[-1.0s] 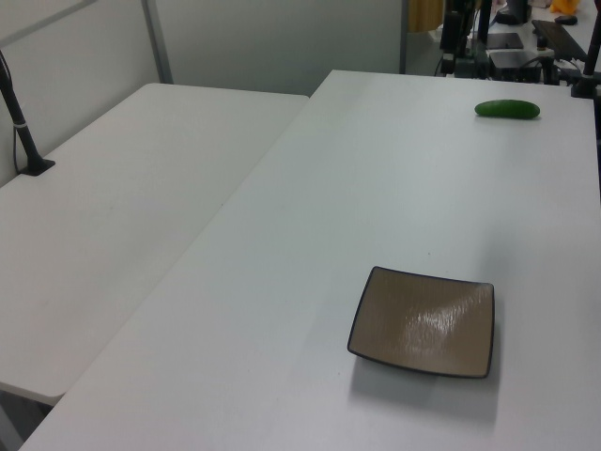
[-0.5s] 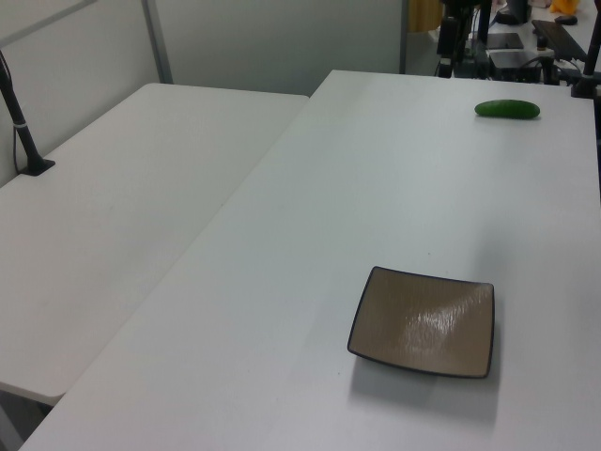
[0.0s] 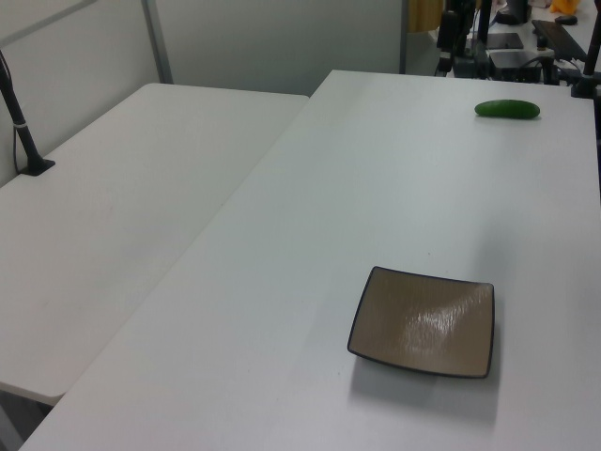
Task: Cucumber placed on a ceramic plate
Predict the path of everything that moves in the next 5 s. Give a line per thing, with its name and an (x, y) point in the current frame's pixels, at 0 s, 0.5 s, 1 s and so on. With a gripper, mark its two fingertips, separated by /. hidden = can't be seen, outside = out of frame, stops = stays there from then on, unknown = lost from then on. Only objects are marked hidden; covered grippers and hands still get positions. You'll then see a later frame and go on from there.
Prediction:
green cucumber: (507, 109) (507, 109) (507, 109) (507, 109) (507, 109) (507, 109) (507, 109) (506, 108) (489, 86) (474, 60) (458, 75)
gripper: (457, 59)/(444, 74) (456, 56)/(452, 72) (479, 41)/(480, 55) (488, 54)/(484, 70) (498, 72)/(493, 92) (508, 85)/(503, 106) (515, 97)/(511, 114) (513, 103)/(511, 113) (497, 83)/(495, 92) (480, 57)/(478, 65) (463, 75)/(463, 82)

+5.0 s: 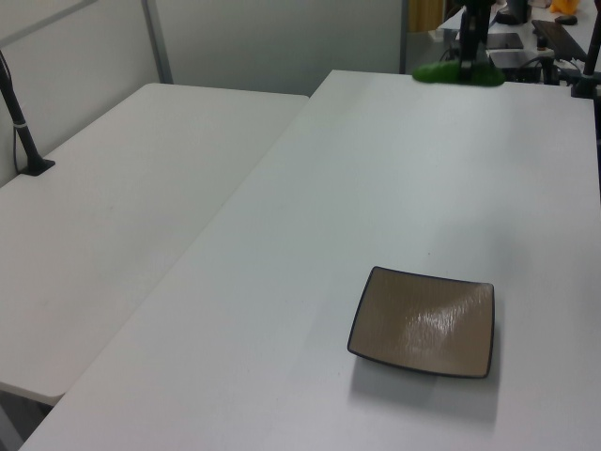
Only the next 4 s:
green cucumber: (458, 74) (452, 141) (428, 239) (415, 307) (410, 324) (412, 321) stops
gripper: (464, 74)/(464, 81) (458, 136)/(457, 147) (432, 236)/(428, 250) (425, 302)/(421, 319) (419, 318)/(415, 335) (424, 315)/(417, 346) (426, 292)/(415, 327) (455, 170)/(439, 198) (468, 81)/(444, 99)

